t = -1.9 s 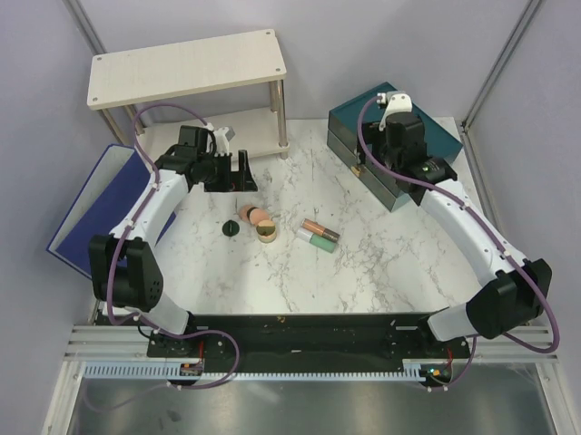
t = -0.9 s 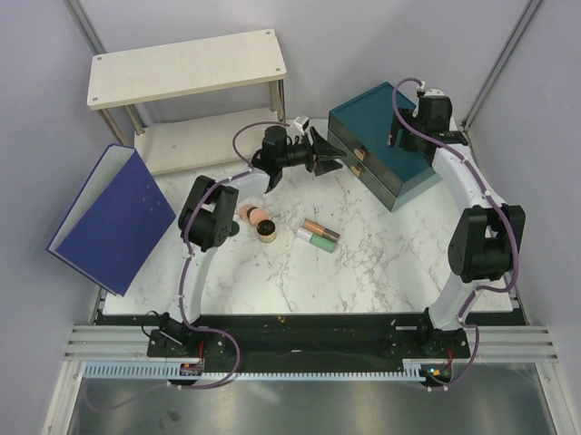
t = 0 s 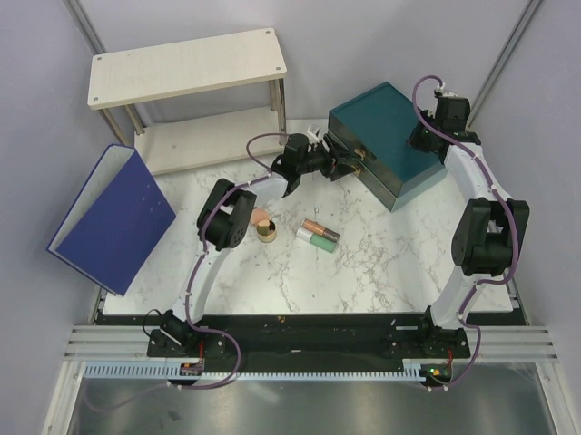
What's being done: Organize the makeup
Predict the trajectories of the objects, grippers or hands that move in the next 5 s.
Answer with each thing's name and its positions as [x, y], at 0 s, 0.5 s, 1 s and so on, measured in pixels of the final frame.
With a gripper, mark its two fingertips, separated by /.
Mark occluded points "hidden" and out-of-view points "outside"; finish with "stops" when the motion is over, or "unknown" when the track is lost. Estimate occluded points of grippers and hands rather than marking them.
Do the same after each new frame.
clear upper drawer: [389, 146] [389, 146] [389, 146] [376, 154] [365, 161] stops
robot's left gripper: [355, 170]/[361, 158] [357, 160]/[362, 149] [360, 156]/[363, 150] [347, 164]/[350, 159] [330, 174]/[333, 168] [316, 183]/[331, 175] [297, 210]/[317, 224] [301, 229]/[316, 250] [308, 229]/[322, 250] [307, 243]/[317, 261] [304, 253]/[308, 260]

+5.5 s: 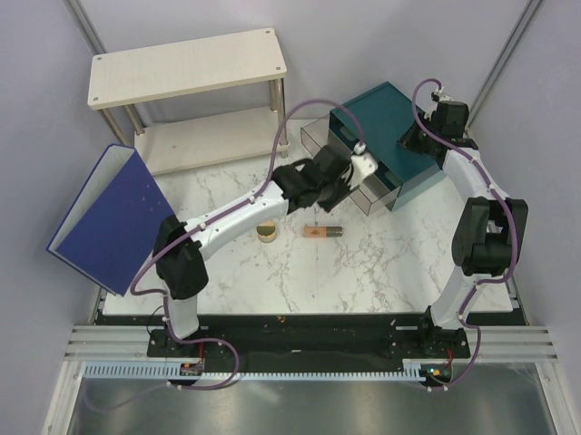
tan foundation tube with dark cap: [323, 232] [323, 237] [323, 237] [323, 237] [323, 237] [323, 237] [323, 237] [320, 237] [310, 236] hidden hidden
robot's left gripper: [331, 192]/[337, 201] [360, 161]/[367, 169] [360, 163]/[366, 170] [358, 158]/[373, 178] [348, 151]/[367, 177] [319, 191]/[334, 220] [323, 224]/[332, 251] [323, 235]/[328, 247] [311, 234]/[315, 242] [316, 165]/[324, 173] [339, 153]/[345, 163]

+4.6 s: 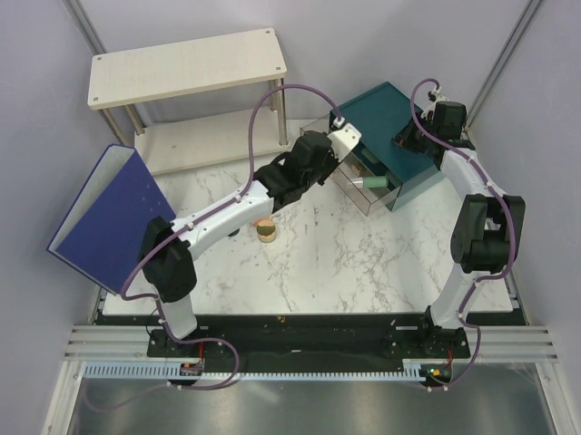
clear upper drawer: [362, 162] [362, 162] [362, 162] [362, 162] [362, 162] [362, 162] [362, 162] [370, 158] [383, 150] [389, 146] [389, 146]
robot's left gripper: [321, 156]/[330, 164] [344, 149]/[350, 159] [357, 144]/[360, 154] [357, 154]/[360, 170] [345, 121]/[359, 149] [304, 137]/[328, 160] [315, 179]/[336, 197] [335, 165]/[356, 181] [355, 158]/[377, 171] [359, 156]/[382, 167] [336, 152]/[361, 159]

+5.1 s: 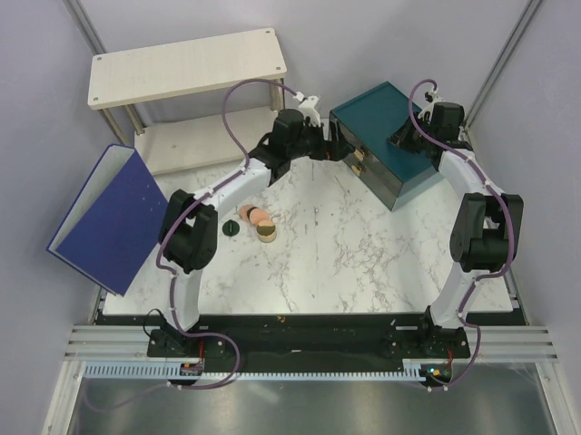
clear lower drawer: [385, 160] [385, 160] [385, 160] [385, 160] [385, 160] [385, 160] [385, 160] [377, 164] [362, 173] [355, 178] [355, 178]
robot's left gripper: [330, 147]/[353, 149] [330, 183]/[343, 169] [342, 188]/[347, 178] [353, 184]/[358, 172] [354, 181]/[358, 170] [354, 181]/[358, 170] [357, 176]/[359, 169] [355, 176]/[357, 170] [334, 190]/[335, 184] [325, 195]/[327, 189] [303, 168]/[321, 158]

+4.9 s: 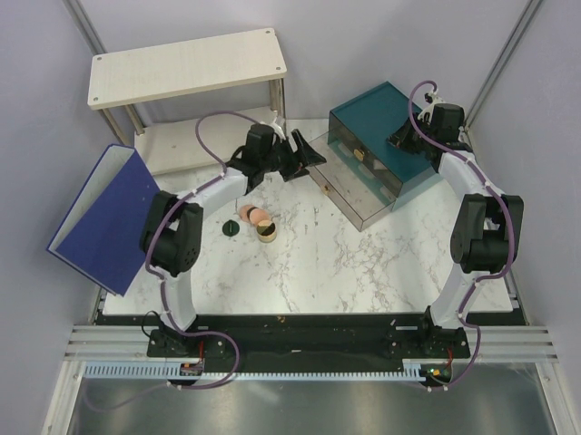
round jar with gold lid: [266, 231] [266, 231] [266, 231] [268, 231] [269, 231] [270, 230] hidden hidden hidden hidden [382, 198]
robot's left gripper: [308, 172]/[324, 161] [264, 202]/[290, 198] [255, 225]/[282, 224] [257, 229]/[283, 232] [263, 237]/[279, 239] [267, 227]/[285, 229] [315, 170]/[333, 173] [353, 194]/[369, 199] [366, 203]/[381, 211] [360, 198]/[378, 207] [344, 193]/[365, 204]

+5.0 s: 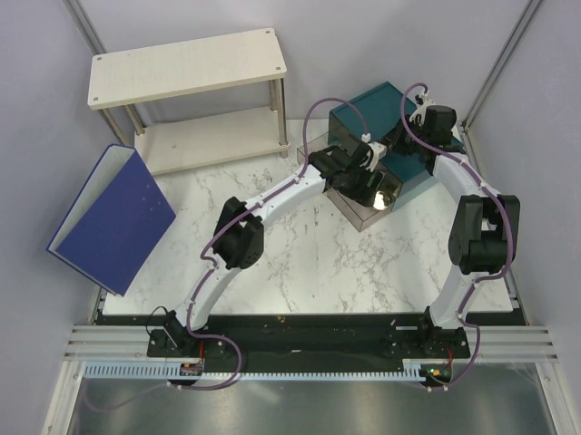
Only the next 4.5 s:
round pink powder puff: hidden [260, 217] [260, 218] [260, 220] [260, 220] [304, 174] [340, 179] [355, 190] stops
robot's left gripper: [352, 193]/[372, 205] [256, 193]/[277, 196] [260, 210]/[269, 211] [257, 217]/[266, 218] [261, 219]/[261, 219] [297, 174]/[297, 174] [341, 175]/[344, 175] [332, 178]/[347, 179] [266, 201]/[275, 200] [250, 213]/[260, 213]

